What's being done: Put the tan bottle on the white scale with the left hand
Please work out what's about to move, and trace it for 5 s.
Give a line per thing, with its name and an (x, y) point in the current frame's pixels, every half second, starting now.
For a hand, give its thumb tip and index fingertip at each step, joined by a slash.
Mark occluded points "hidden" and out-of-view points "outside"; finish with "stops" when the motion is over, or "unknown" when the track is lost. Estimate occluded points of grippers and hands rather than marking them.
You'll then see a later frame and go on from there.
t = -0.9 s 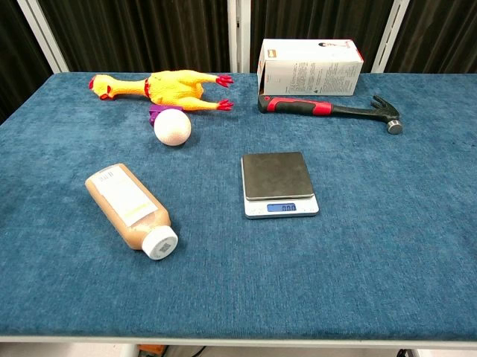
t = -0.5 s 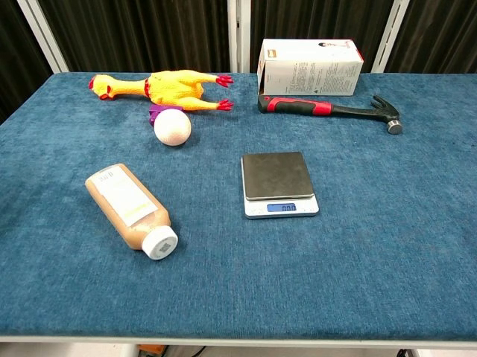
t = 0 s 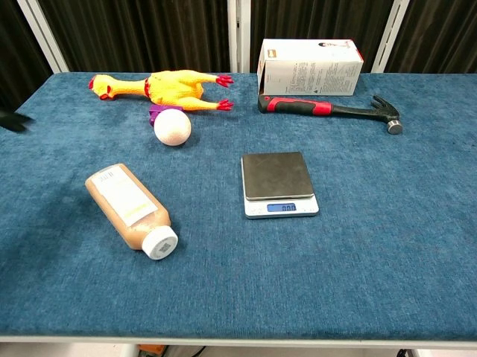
tan bottle with white cap: (131, 210) (131, 210) (131, 210) (136, 209) (168, 195) (236, 177) (272, 163) (279, 165) (284, 170) stops
left robot hand: (0, 201)/(26, 129) (67, 232)/(123, 160) (109, 241)/(167, 186) (124, 230)/(161, 196) (158, 214)/(191, 179) (221, 194)/(257, 158) (259, 179)/(290, 147) (267, 180)/(300, 148) (263, 188)/(317, 137) (195, 177)/(242, 107) (13, 152)/(21, 36)

